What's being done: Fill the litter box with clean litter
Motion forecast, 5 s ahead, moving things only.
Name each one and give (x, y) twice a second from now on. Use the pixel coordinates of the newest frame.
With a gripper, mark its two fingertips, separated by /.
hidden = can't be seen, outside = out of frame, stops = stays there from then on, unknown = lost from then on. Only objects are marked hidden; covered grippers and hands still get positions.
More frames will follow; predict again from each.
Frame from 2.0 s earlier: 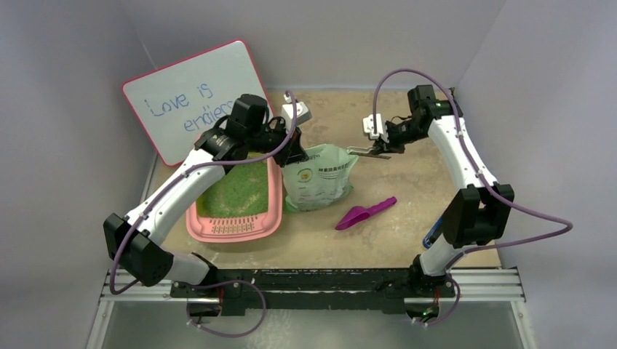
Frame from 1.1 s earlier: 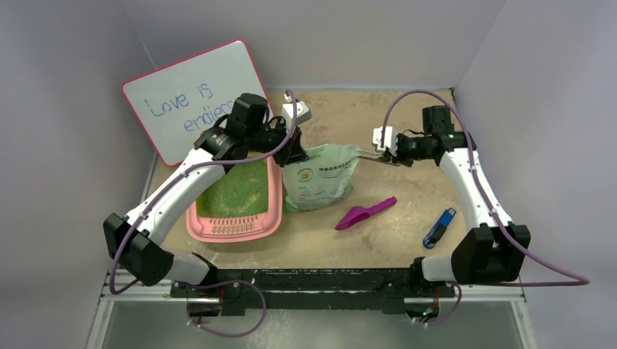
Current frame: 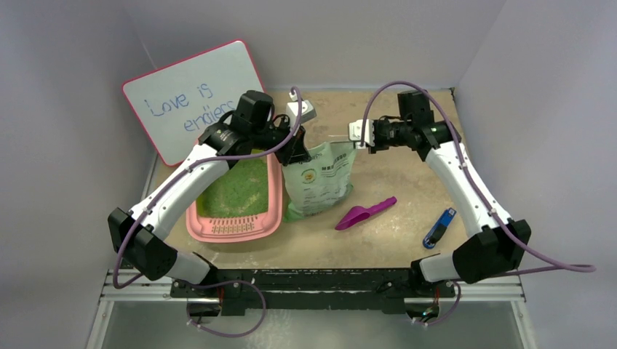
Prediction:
long dark bag clip: (347, 141) (338, 146) (338, 148) (342, 152) (347, 157) (343, 157) (343, 160) (346, 164) (345, 161) (342, 154) (339, 148)
robot's right gripper: (355, 138)/(355, 137) (341, 137)/(340, 136) (342, 145)/(341, 144) (340, 150)/(339, 149) (348, 153)/(348, 152) (344, 154)/(343, 153) (337, 152)/(336, 151) (335, 158)/(332, 152) (339, 170)/(329, 139) (358, 149)/(374, 129) (352, 148)/(362, 140)

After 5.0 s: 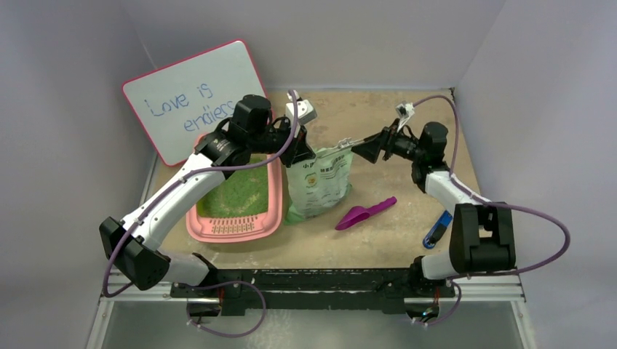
long dark bag clip: (339, 148) (341, 147) (342, 147) (339, 150) (337, 152) (336, 153) (336, 153) (336, 153) (337, 155) (338, 160) (340, 166)
robot's left gripper: (316, 154)/(317, 155) (317, 154)/(318, 154) (317, 154)/(318, 155) (317, 155)/(318, 155) (315, 144)/(319, 152) (304, 138)/(314, 157) (297, 139)/(305, 155) (306, 122)/(313, 142) (306, 152)/(307, 155) (309, 159)/(309, 159) (305, 169)/(305, 170)
robot's right gripper: (352, 147)/(362, 139) (344, 155)/(350, 140) (339, 158)/(344, 141) (341, 153)/(342, 149) (342, 162)/(342, 160) (341, 164)/(341, 162) (342, 167)/(342, 165) (342, 167)/(342, 165) (342, 167)/(342, 165) (346, 171)/(354, 153) (364, 170)/(382, 148)

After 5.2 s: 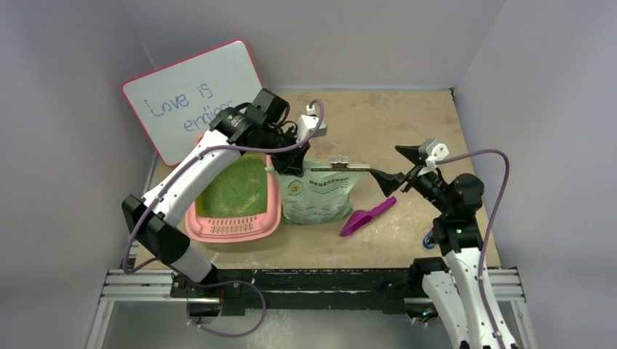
green litter bag: (317, 193) (317, 194) (317, 194) (317, 194) (317, 194) (317, 193) (316, 193) (316, 193) (316, 194) (315, 183) (314, 172)
long dark bag clip: (340, 168) (337, 170) (338, 172) (340, 173) (341, 174) (341, 174) (341, 174) (338, 174) (335, 174) (327, 151) (321, 133)
robot's left gripper: (304, 173)/(304, 174) (306, 175)/(306, 176) (306, 176)/(307, 177) (307, 176)/(307, 177) (307, 176)/(307, 177) (307, 174)/(308, 175) (310, 173)/(310, 174) (311, 173)/(311, 174) (311, 173)/(312, 174) (314, 160)/(318, 171) (305, 145)/(315, 161)
robot's right gripper: (370, 167)/(393, 146) (346, 164)/(354, 137) (338, 169)/(339, 144) (337, 172)/(339, 154) (338, 164)/(338, 164) (334, 164)/(334, 163) (342, 165)/(342, 164) (342, 170)/(343, 162) (342, 172)/(347, 152) (342, 170)/(348, 148) (342, 158)/(353, 139)

